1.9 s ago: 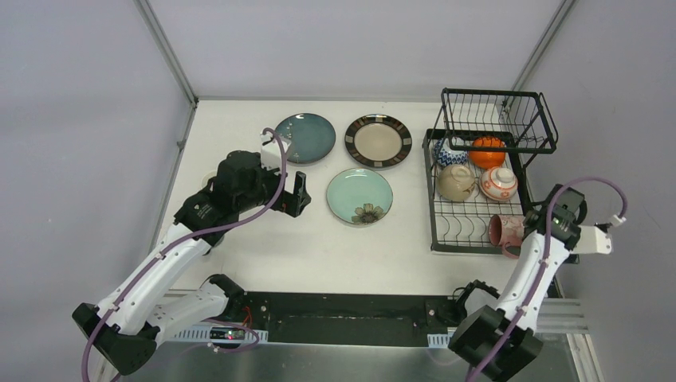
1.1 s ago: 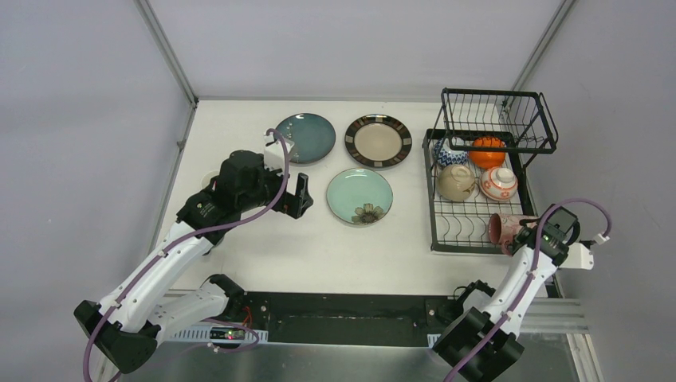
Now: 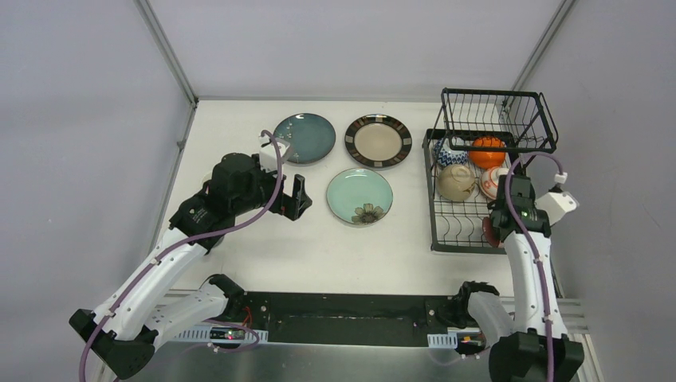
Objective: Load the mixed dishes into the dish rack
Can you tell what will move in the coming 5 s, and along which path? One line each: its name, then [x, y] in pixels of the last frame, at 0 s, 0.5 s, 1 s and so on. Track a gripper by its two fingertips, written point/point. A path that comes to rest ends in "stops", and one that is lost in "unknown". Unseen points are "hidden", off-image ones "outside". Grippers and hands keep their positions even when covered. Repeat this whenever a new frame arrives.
patterned pink mug: [501, 229] [488, 211] [458, 209] [427, 207] [394, 221] [369, 229] [357, 244] [353, 250] [351, 252] [347, 253] [340, 253]
left gripper: [312, 202]/[295, 219] [316, 204]/[298, 219] [332, 202]/[312, 213] [348, 201]/[326, 207] [351, 206]/[330, 210] [349, 214]/[330, 217] [344, 231]/[322, 234] [339, 240]/[317, 241] [334, 244]/[314, 244] [332, 250]/[313, 251] [332, 258]/[315, 265]
right gripper: [489, 206]/[493, 226] [491, 214]/[495, 225] [471, 209]/[476, 220] [450, 205]/[456, 214] [417, 210]/[424, 220] [389, 217]/[397, 226] [378, 233]/[386, 238] [371, 240]/[380, 243] [363, 244]/[375, 245] [356, 245]/[369, 245] [349, 241]/[363, 244]

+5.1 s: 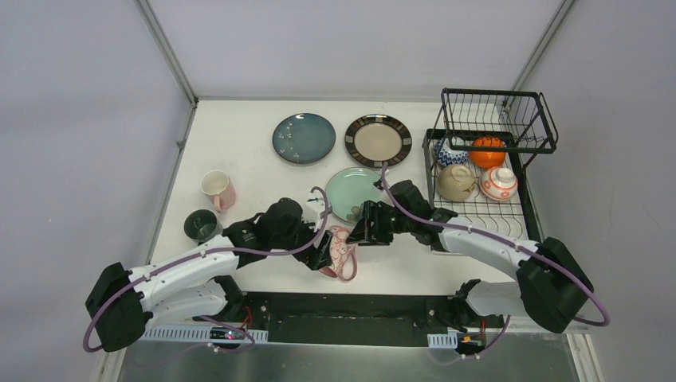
patterned pink mug: [338, 253] [335, 253] [335, 253] [336, 245] [337, 237] [338, 228] [354, 195] [366, 177] [367, 174] [389, 162] [440, 166]
left gripper: [332, 261]/[316, 269] [339, 248]/[316, 251] [337, 243]/[315, 264] [336, 235]/[318, 253] [336, 227]/[320, 242] [335, 219]/[323, 231] [347, 190]/[335, 204] [355, 172]/[342, 189] [350, 170]/[343, 188] [343, 180]/[334, 198] [347, 196]/[327, 207]
right gripper: [346, 241]/[361, 244] [358, 231]/[374, 235] [365, 230]/[383, 235] [365, 230]/[385, 236] [365, 230]/[386, 237] [364, 230]/[388, 238] [359, 222]/[382, 232] [355, 213]/[375, 221] [352, 206]/[367, 212] [369, 190]/[380, 194] [412, 187]/[419, 194]

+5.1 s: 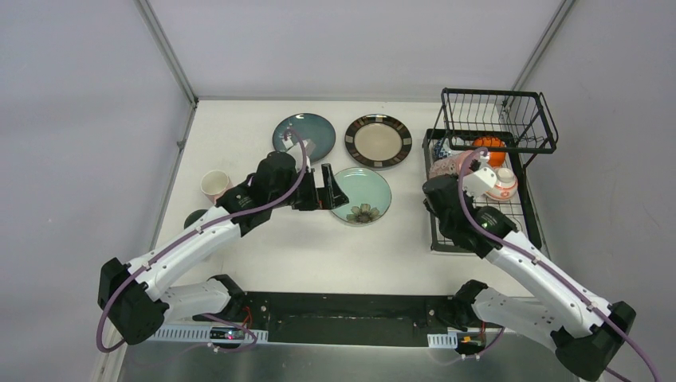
patterned pink mug: [454, 169] [487, 182] [519, 195] [523, 203] [526, 211] stops
left gripper: [349, 201]/[325, 209] [343, 207]/[322, 214] [337, 213]/[318, 219] [336, 212]/[317, 218] [336, 211]/[317, 216] [335, 211]/[315, 216] [332, 205]/[312, 213] [328, 201]/[312, 212] [321, 198]/[305, 203] [280, 171]/[260, 178] [253, 156]/[235, 164]
right gripper: [425, 188]/[431, 196] [430, 179]/[436, 192] [435, 171]/[441, 187] [449, 176]/[452, 194] [462, 180]/[463, 200] [466, 175]/[463, 196] [469, 172]/[464, 192] [477, 172]/[470, 194] [447, 188]/[456, 207] [400, 202]/[425, 214] [394, 206]/[420, 217]

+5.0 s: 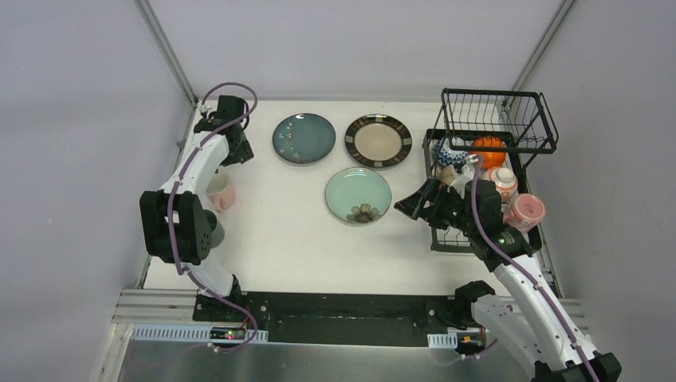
plain light pink mug: [219, 190] [221, 185] [232, 177] [257, 164] [287, 146] [314, 135] [329, 136] [325, 138] [339, 136] [366, 145] [413, 172]
left gripper: [252, 156]/[235, 164] [243, 162]/[230, 169] [242, 162]/[232, 169] [262, 149]/[247, 160] [284, 131]/[270, 146] [305, 120]/[291, 137] [320, 122]/[305, 140] [315, 123]/[302, 143] [300, 126]/[299, 150] [288, 144]/[272, 162] [281, 165]/[258, 176]
right gripper: [394, 206]/[420, 217] [394, 204]/[420, 215] [392, 202]/[418, 212] [379, 197]/[404, 207] [346, 180]/[369, 193] [320, 166]/[343, 181] [314, 159]/[337, 174] [311, 160]/[326, 166] [323, 158]/[334, 160] [350, 167]/[361, 171] [398, 192]/[406, 198]

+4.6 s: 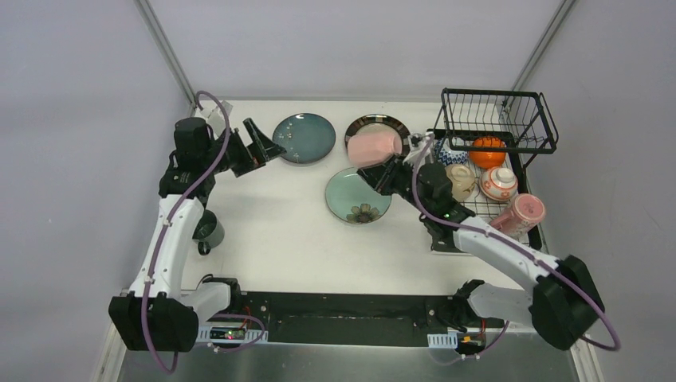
plain light pink mug: [374, 149] [427, 180] [460, 180] [479, 192] [486, 197] stops
left gripper: [285, 151]/[263, 166] [280, 171]/[256, 179] [281, 175]/[256, 184] [282, 175]/[256, 184] [281, 177]/[256, 185] [279, 177]/[255, 186] [275, 178]/[252, 187] [256, 191]/[236, 200] [237, 203]/[220, 213] [219, 214]/[205, 225] [223, 213]/[210, 223]
right gripper: [358, 171]/[369, 175] [413, 200]/[419, 207] [439, 188]/[446, 197] [457, 192]/[464, 202] [462, 194]/[470, 204] [465, 189]/[467, 204] [466, 184]/[462, 204] [447, 190]/[453, 208] [427, 196]/[444, 212] [408, 201]/[435, 215] [402, 200]/[429, 212]

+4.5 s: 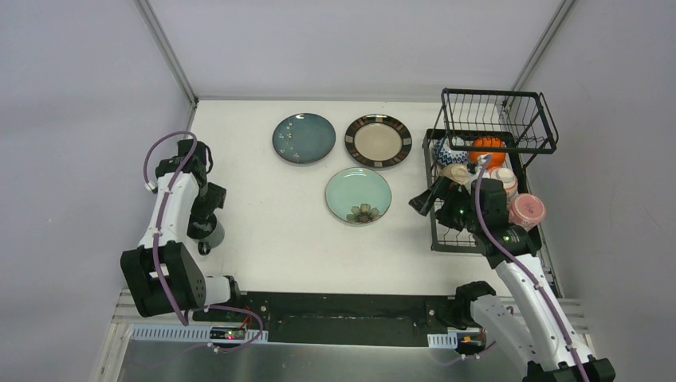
dark grey-green mug: [205, 229] [211, 228] [217, 226] [223, 225] [255, 188] [289, 166] [324, 165] [329, 163] [332, 162] [337, 156] [371, 147]
left gripper: [219, 214]/[205, 225] [223, 213]/[210, 223] [227, 211]/[215, 221] [231, 210]/[220, 220] [260, 174]/[244, 188] [287, 155]/[273, 171] [322, 156]/[307, 170] [325, 155]/[311, 169] [327, 154]/[314, 169] [328, 153]/[316, 169] [333, 165]/[323, 181]
right gripper: [409, 202]/[435, 215] [402, 200]/[430, 212] [396, 198]/[424, 210] [390, 196]/[418, 207] [348, 199]/[373, 208] [322, 188]/[347, 198] [317, 189]/[340, 198] [319, 187]/[338, 195] [322, 185]/[337, 190] [326, 180]/[338, 184] [358, 170]/[367, 175]

